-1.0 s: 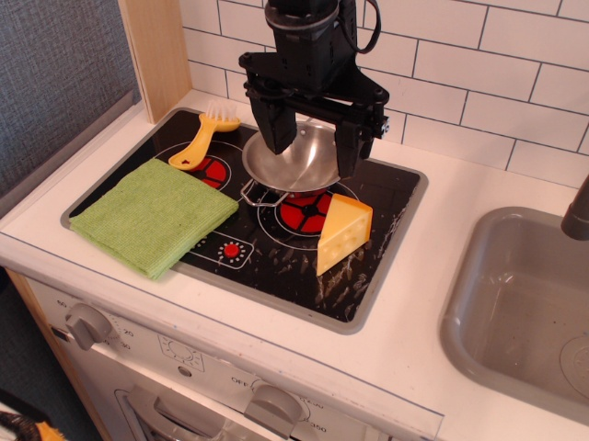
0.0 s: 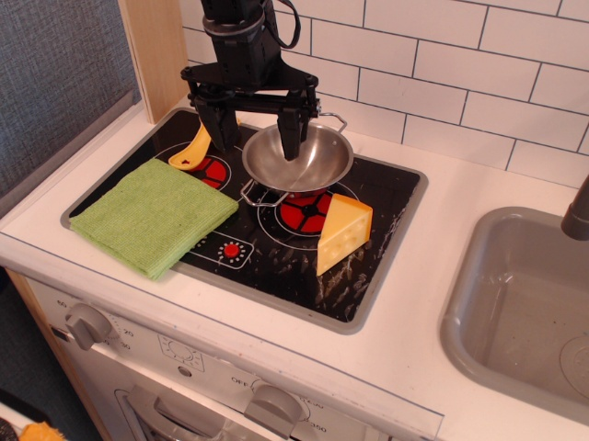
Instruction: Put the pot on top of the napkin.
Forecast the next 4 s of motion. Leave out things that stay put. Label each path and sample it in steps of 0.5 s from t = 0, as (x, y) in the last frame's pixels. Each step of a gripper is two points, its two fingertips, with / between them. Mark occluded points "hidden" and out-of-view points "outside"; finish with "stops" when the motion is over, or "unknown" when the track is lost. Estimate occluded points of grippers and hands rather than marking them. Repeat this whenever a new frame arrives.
silver metal pot: (297, 159) (297, 159) (296, 158) (302, 146) (299, 95) (191, 134) (136, 183) (134, 200) (121, 201)
black robot gripper: (225, 151)/(292, 159) (229, 154)/(291, 161) (234, 173)/(284, 177) (248, 151)/(265, 152) (239, 100)/(251, 102) (131, 142)/(142, 146) (81, 190)/(93, 191) (79, 192)/(100, 193) (55, 152)/(116, 154)

